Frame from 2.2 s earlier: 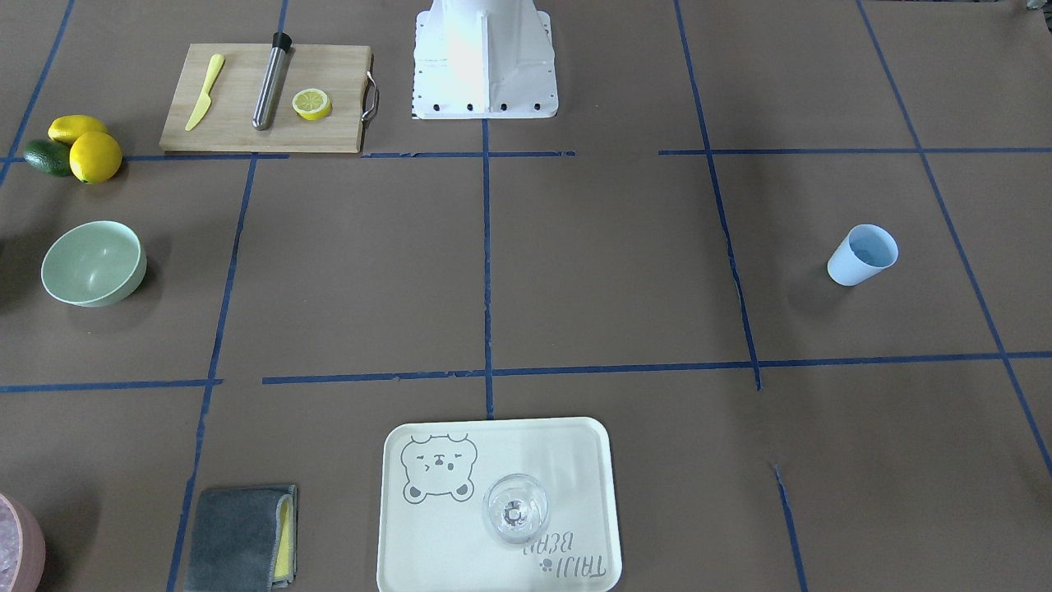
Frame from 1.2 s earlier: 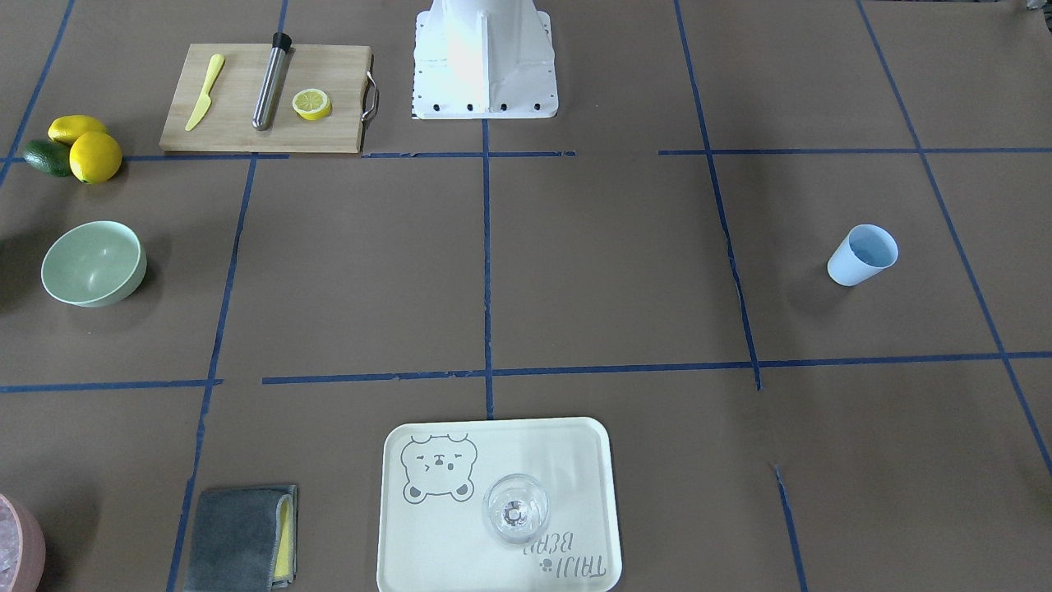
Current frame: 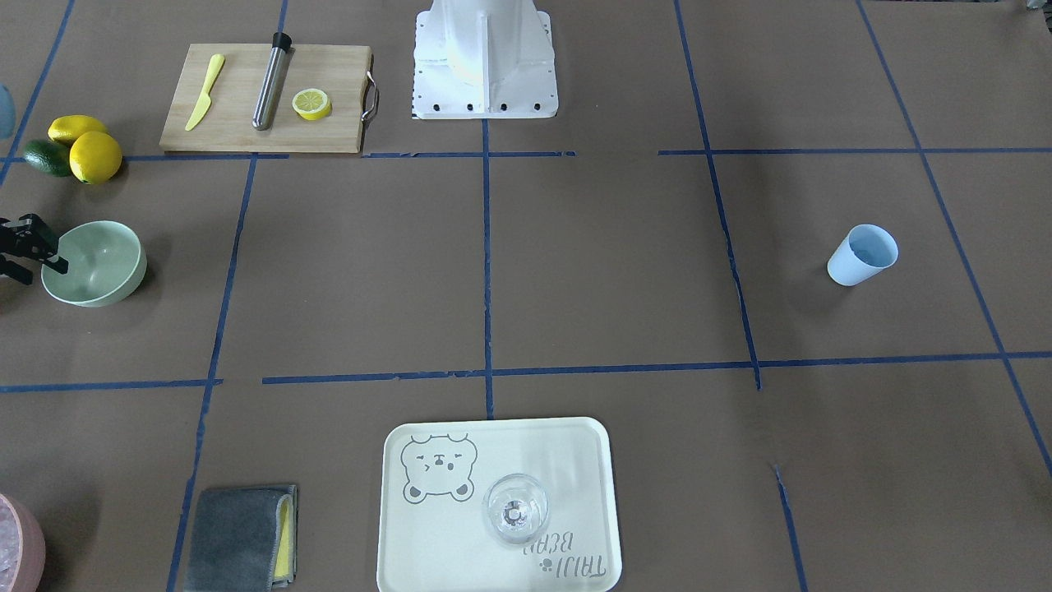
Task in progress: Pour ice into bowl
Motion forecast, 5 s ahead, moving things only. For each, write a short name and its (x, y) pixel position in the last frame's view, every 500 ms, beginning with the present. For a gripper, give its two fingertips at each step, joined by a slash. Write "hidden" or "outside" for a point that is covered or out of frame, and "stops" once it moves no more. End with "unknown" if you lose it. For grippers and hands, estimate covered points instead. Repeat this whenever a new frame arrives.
pale green bowl: (94, 263) (218, 272) (342, 282) (461, 281) (573, 261) (617, 255) stops
robot's left gripper: outside outside outside outside outside outside outside outside outside outside outside/(1031, 243)
robot's right gripper: (62, 271)/(21, 284) (63, 287)/(60, 288) (226, 313)/(224, 314) (454, 280)/(452, 280) (564, 254)/(562, 254) (574, 261)/(566, 261) (546, 271)/(486, 273) (289, 258)/(212, 271) outside outside outside

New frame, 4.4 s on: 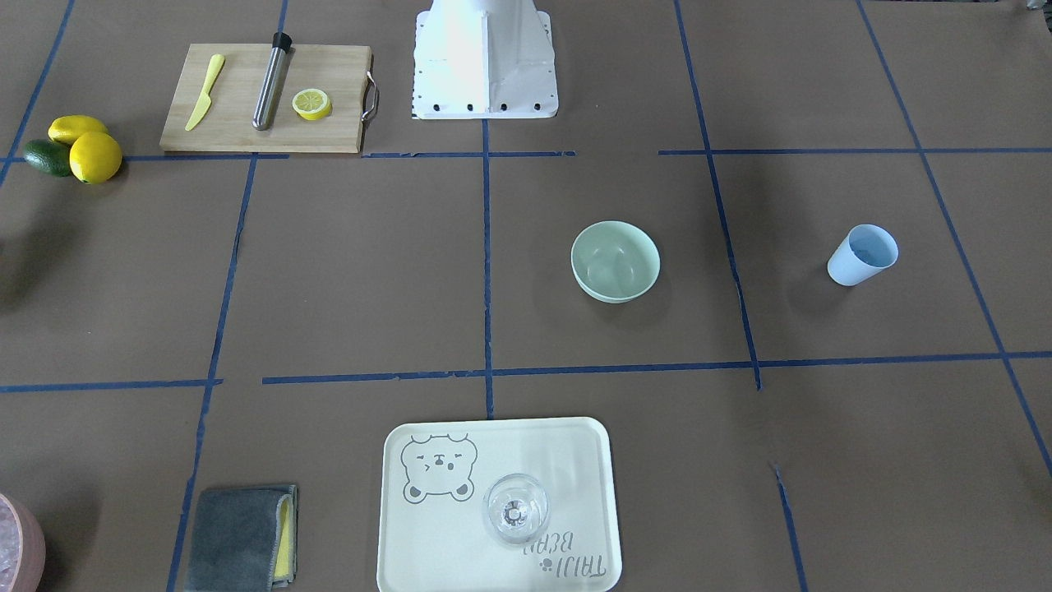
robot's left gripper: outside outside (1044, 257)/(971, 231) (997, 233)/(930, 212) (973, 234)/(908, 217) (950, 232)/(887, 217) (911, 232)/(853, 219) (895, 226)/(838, 214) (882, 223)/(826, 214) (909, 234)/(853, 232) (904, 246)/(852, 247)

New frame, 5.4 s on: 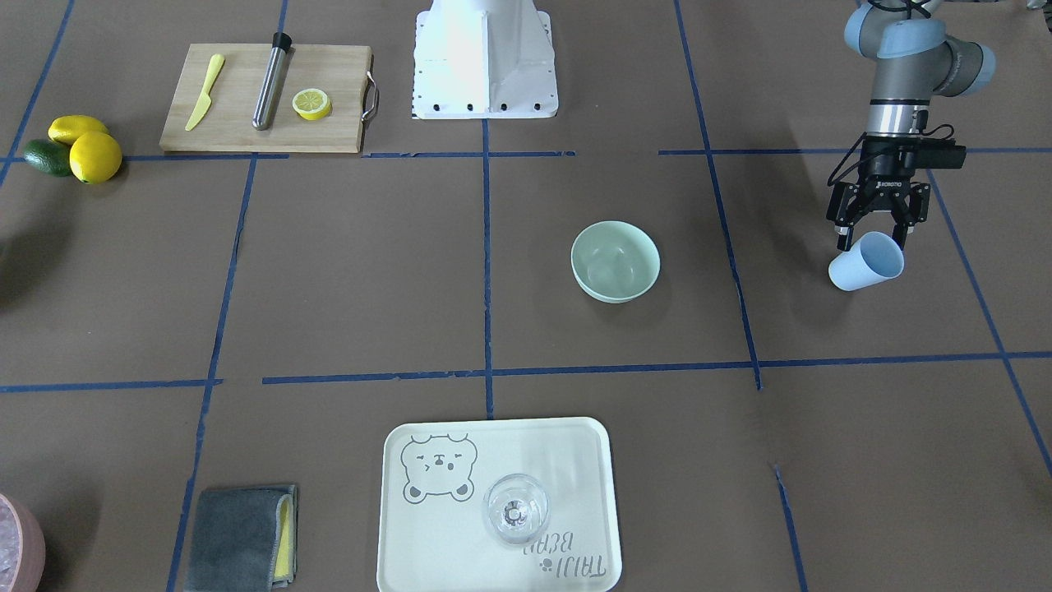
light blue cup: (866, 261) (864, 265) (864, 267) (865, 267) (843, 253) (821, 238) (805, 238) (796, 258) (754, 258) (712, 258) (695, 257)
robot's left gripper: (896, 251)/(846, 251) (887, 261)/(839, 262) (881, 278)/(832, 280) (883, 282)/(835, 284) (875, 283)/(836, 284) (836, 259)/(790, 248) (818, 260)/(772, 245) (821, 282)/(769, 274) (769, 284)/(722, 284) (725, 278)/(690, 281) (712, 270)/(690, 275)

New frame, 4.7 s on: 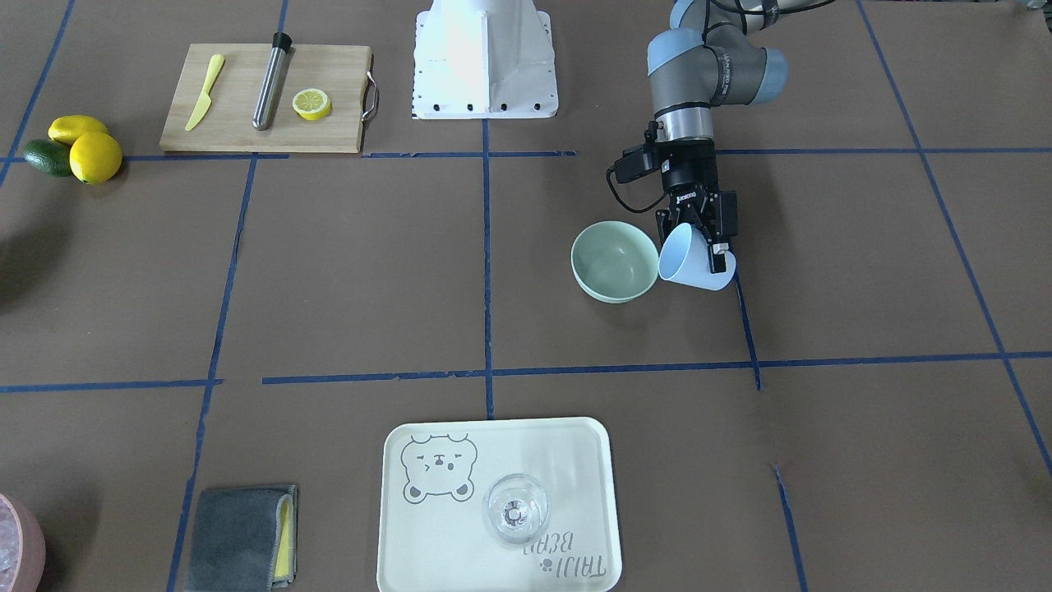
light blue cup: (695, 258) (695, 256) (693, 254) (685, 249) (676, 244) (662, 230) (647, 215) (632, 199) (687, 207) (801, 223) (854, 235)
robot's left gripper: (719, 274)/(689, 278) (711, 270)/(694, 274) (702, 268)/(701, 273) (687, 262)/(696, 267) (678, 255)/(689, 261) (670, 234)/(672, 245) (660, 225)/(631, 227) (649, 226)/(605, 212) (698, 232)/(657, 219) (824, 241)/(783, 235) (888, 259)/(848, 256)

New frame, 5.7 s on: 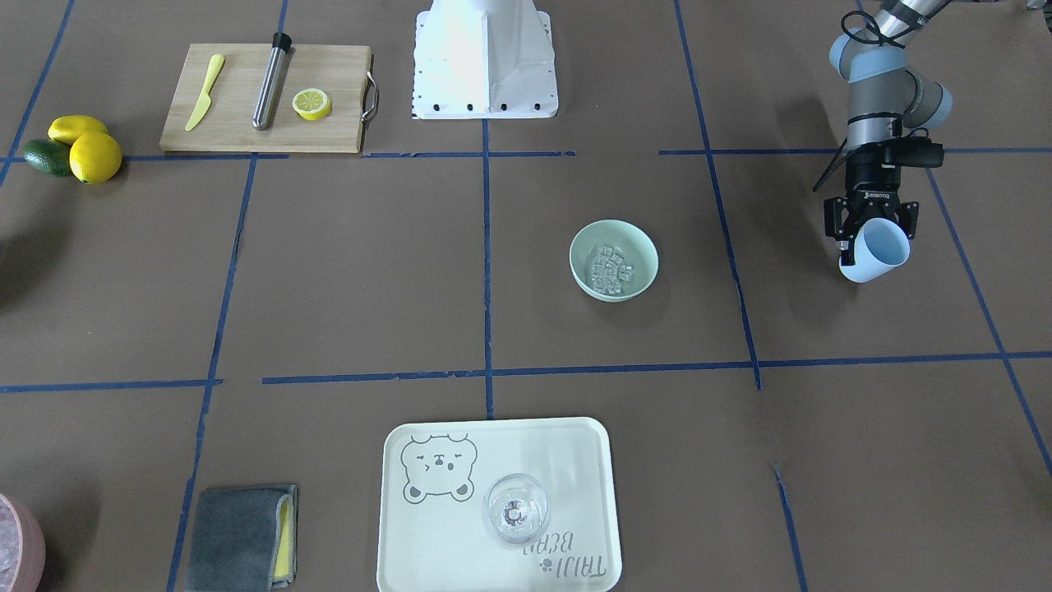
robot's left gripper: (888, 269)/(850, 267) (894, 264)/(842, 262) (904, 260)/(848, 254) (972, 265)/(904, 257) outside/(985, 256) outside outside/(1049, 205) outside outside outside outside
robot's right gripper: outside outside outside outside outside outside outside (91, 210)/(25, 235) (340, 216)/(277, 236) (487, 219)/(424, 231) (589, 251)/(531, 258)

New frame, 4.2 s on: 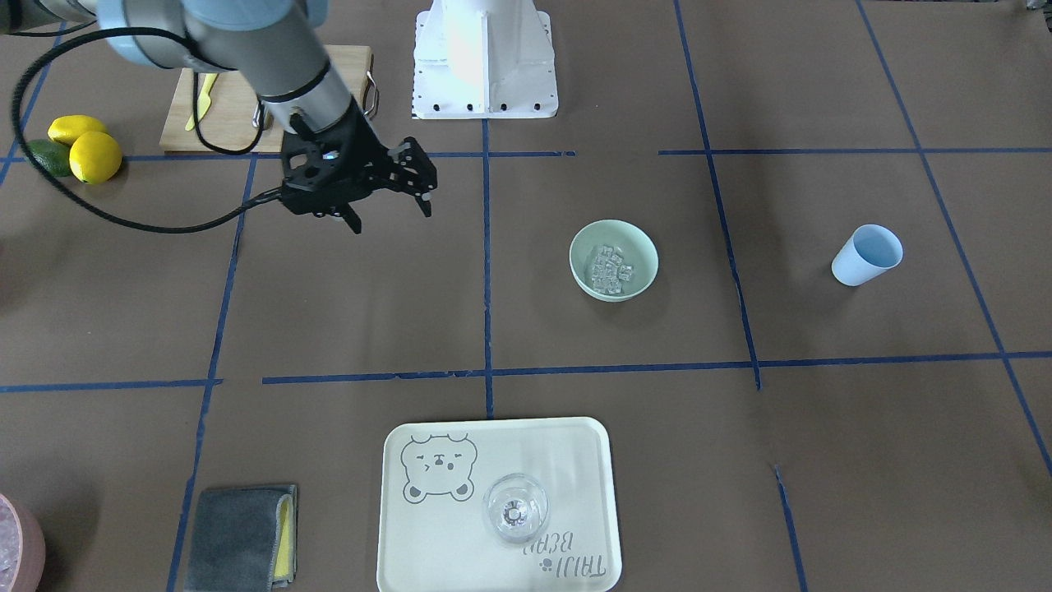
pale green bowl: (615, 261) (615, 261) (615, 261) (614, 264) (612, 268) (483, 264) (270, 254) (152, 252) (111, 255) (91, 257) (92, 258)
clear ice cubes: (610, 270) (610, 270) (610, 270) (609, 273) (608, 278) (487, 274) (285, 264) (171, 260) (129, 261) (109, 262) (111, 264)
robot's right gripper: (424, 214)/(360, 231) (548, 233)/(487, 241) (599, 259)/(545, 265) (583, 266)/(553, 269) (576, 268)/(573, 268) (479, 291)/(477, 291) (219, 275)/(216, 276) (64, 258)/(61, 259) (38, 276)/(35, 277) (47, 279)/(37, 283) (22, 260)/outside

